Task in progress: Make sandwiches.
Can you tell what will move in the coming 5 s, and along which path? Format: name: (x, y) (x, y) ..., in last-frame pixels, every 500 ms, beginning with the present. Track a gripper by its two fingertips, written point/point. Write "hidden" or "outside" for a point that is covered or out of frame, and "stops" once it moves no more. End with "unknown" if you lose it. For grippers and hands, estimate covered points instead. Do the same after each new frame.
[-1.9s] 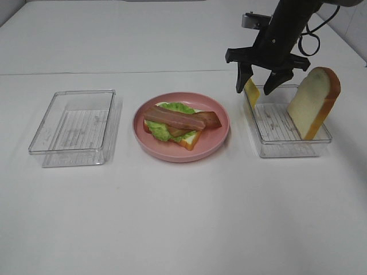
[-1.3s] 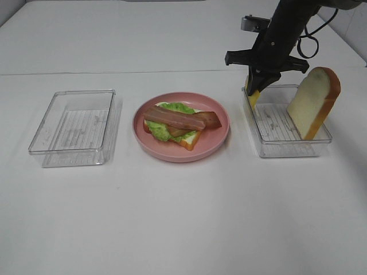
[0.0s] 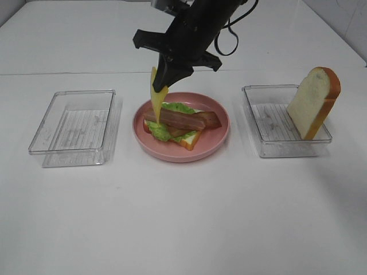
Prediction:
yellow cheese slice: (158, 96) (157, 109) (177, 111) (183, 118) stops
white bread slice: (314, 102) (314, 102) (314, 102) (314, 102) (314, 102) (314, 102) (314, 102) (312, 103) (309, 88) (275, 69) (181, 68)
black robot gripper: (156, 91)/(160, 90) (155, 105)/(160, 102) (183, 104)/(191, 101) (179, 95)/(216, 92) (222, 55)/(262, 49) (279, 45)/(322, 45) (304, 65)/(347, 66) (309, 89)/(336, 87) (313, 79)/(329, 74) (281, 59)/(299, 57) (192, 57)/(209, 61)

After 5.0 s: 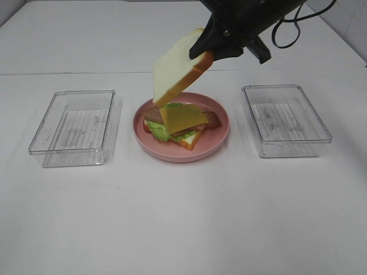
white bread slice: (181, 68) (155, 105) (163, 110) (171, 117) stops
black robot gripper: (192, 57)/(209, 61) (164, 95)/(180, 99) (174, 96)/(193, 103) (207, 84)/(244, 89) (278, 68)/(327, 62) outside outside outside outside outside outside

